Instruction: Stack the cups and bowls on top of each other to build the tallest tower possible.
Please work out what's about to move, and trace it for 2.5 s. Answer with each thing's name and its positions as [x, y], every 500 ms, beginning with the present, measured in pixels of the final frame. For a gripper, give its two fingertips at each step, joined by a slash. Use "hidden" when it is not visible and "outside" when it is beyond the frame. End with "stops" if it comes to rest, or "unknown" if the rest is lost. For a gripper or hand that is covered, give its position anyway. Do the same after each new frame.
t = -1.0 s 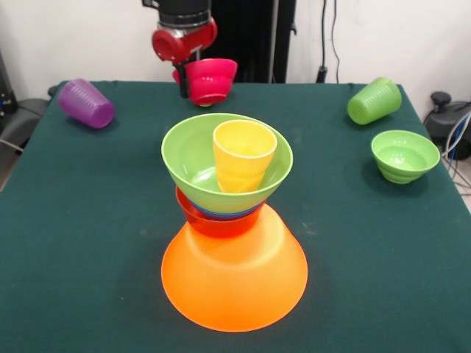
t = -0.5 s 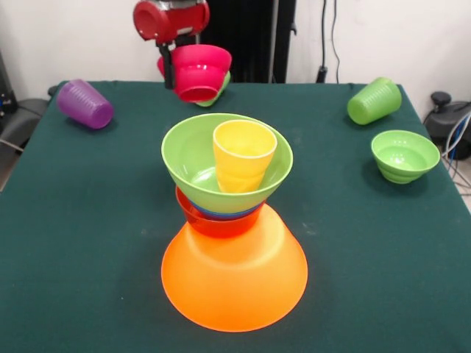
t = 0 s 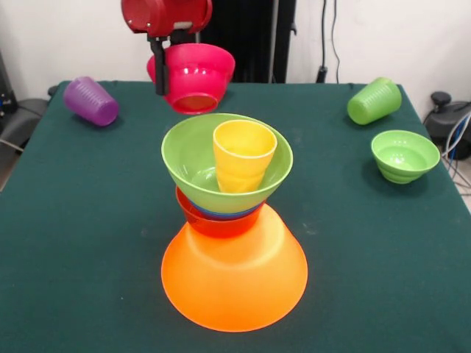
pink bowl: [192, 77] [178, 63] [149, 28] [149, 13] [194, 11] [205, 15]
purple cup: [91, 101] [104, 95] [123, 89] [139, 85] [133, 86] [124, 88]
gripper: [170, 92]/[170, 92] [153, 84]/[153, 84] [97, 34]/[97, 34] [122, 27]/[122, 27] [172, 25]/[172, 25] [179, 48]/[179, 48]

